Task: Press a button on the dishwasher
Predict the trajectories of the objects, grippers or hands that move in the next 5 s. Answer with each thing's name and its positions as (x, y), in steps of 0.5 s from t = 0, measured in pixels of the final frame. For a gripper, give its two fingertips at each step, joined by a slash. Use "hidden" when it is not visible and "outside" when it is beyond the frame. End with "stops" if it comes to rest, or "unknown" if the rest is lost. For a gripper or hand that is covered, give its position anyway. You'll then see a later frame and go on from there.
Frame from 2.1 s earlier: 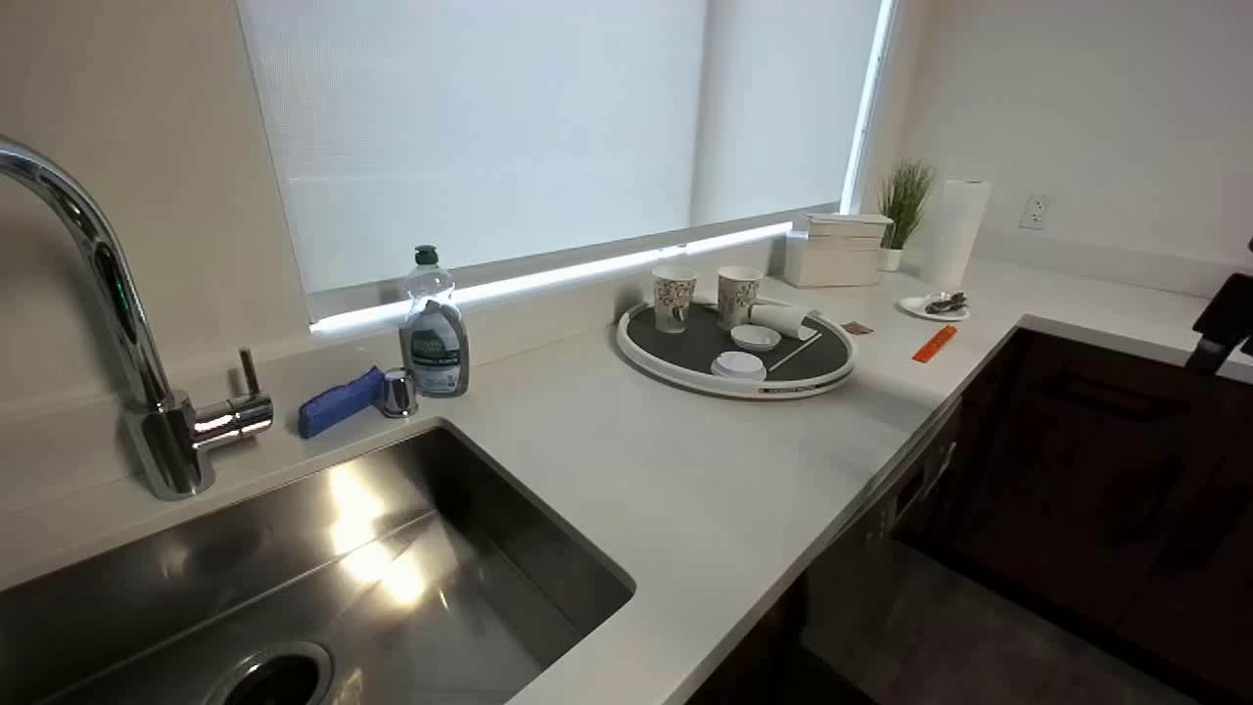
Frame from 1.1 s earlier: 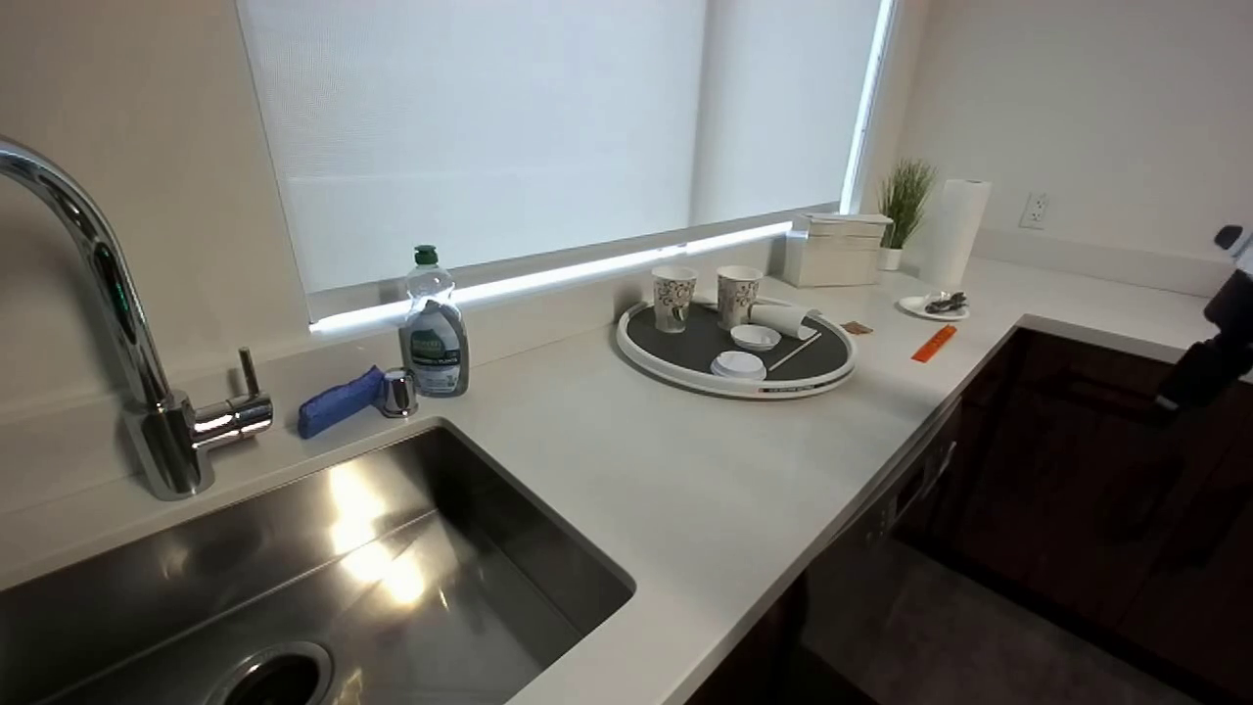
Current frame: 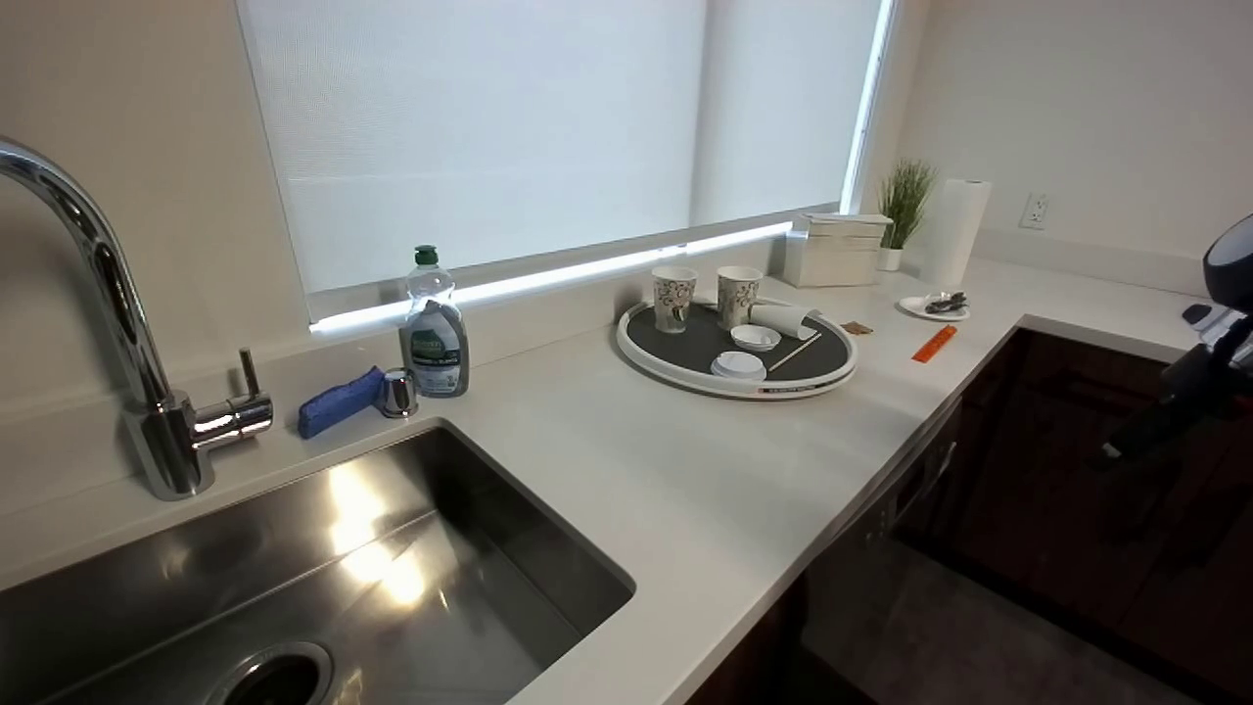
gripper: (1116, 457)/(1091, 466) (1136, 493)/(1116, 503) (1122, 492)/(1102, 499) (1085, 515)/(1063, 519) (1066, 522)/(1045, 527) (1058, 511)/(1037, 522) (1022, 494)/(1005, 512) (994, 493)/(980, 512) (995, 492)/(981, 512) (972, 491)/(960, 507) (943, 492)/(940, 496)

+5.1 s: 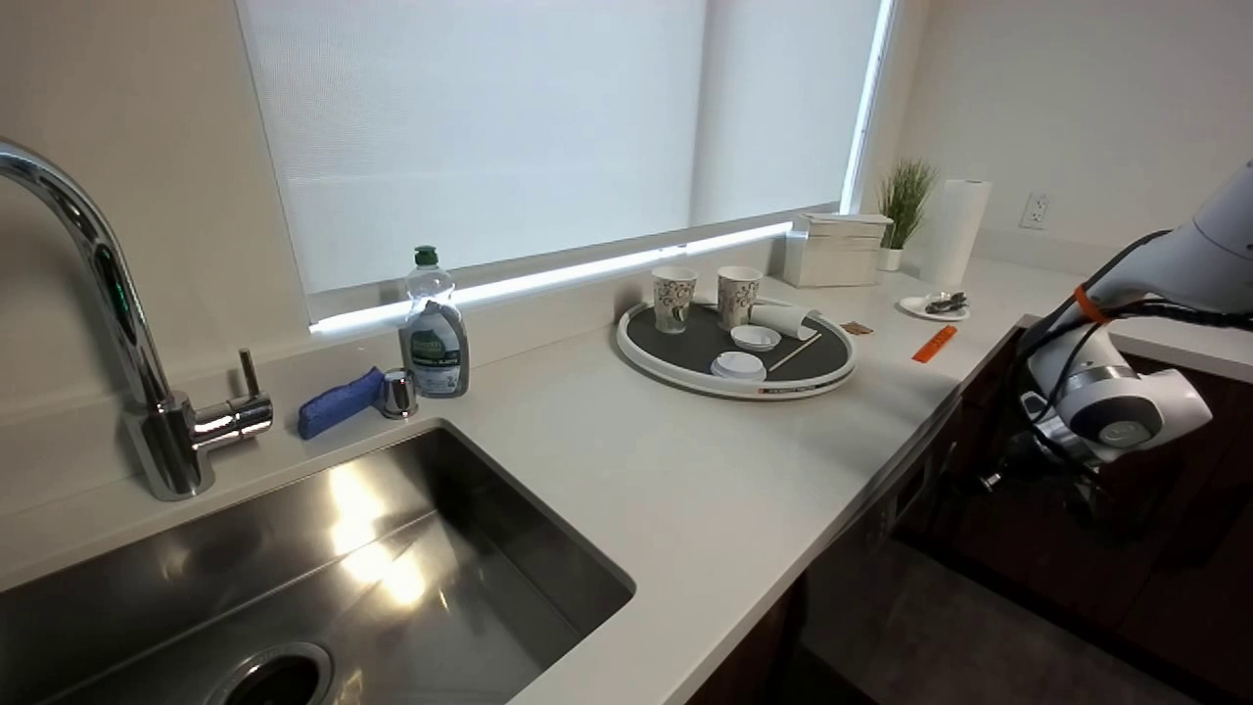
gripper: (941, 491)/(939, 494) (935, 486)/(935, 486) (935, 484)/(934, 484) (944, 470)/(943, 470) (946, 466)/(946, 467) (950, 464)/(950, 464) (958, 460)/(957, 460) (969, 465)/(969, 465) (976, 477)/(975, 477) (952, 472)/(952, 472) (950, 465)/(950, 465)

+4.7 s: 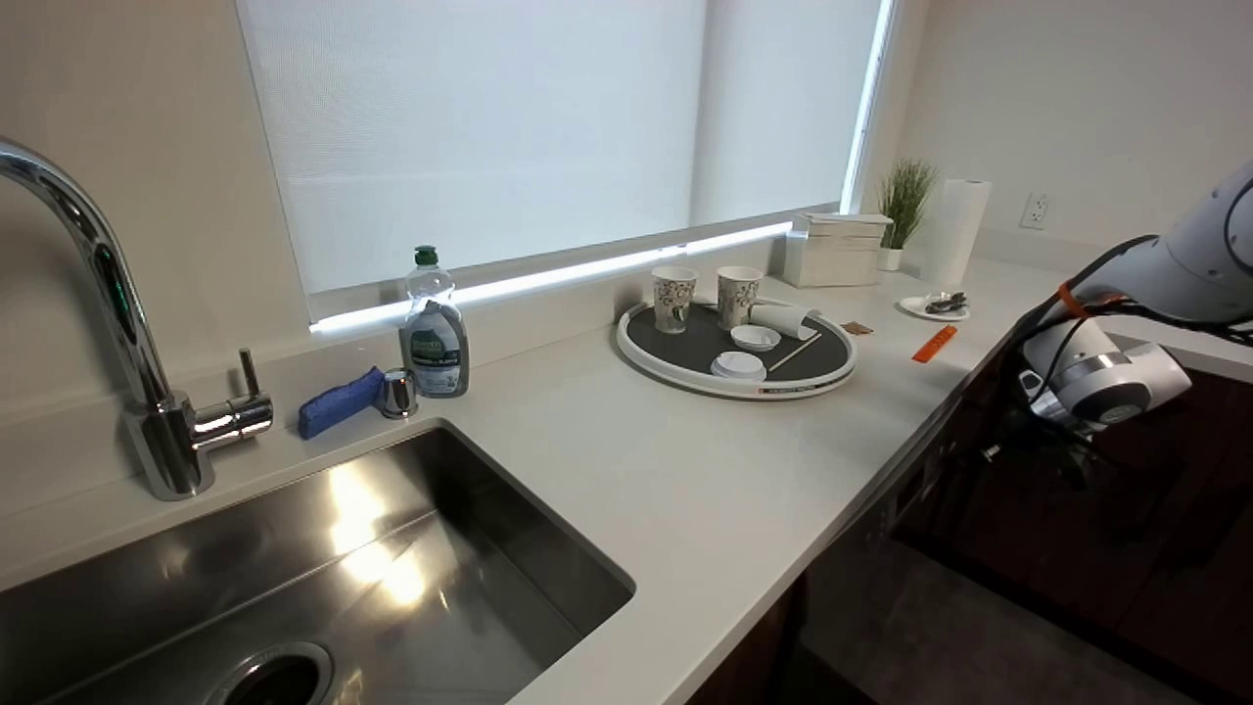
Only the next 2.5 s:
gripper: (948, 469)/(948, 469) (953, 460)/(953, 460) (959, 461)/(959, 461) (990, 469)/(988, 472) (1015, 466)/(1008, 477) (1030, 464)/(1025, 480)

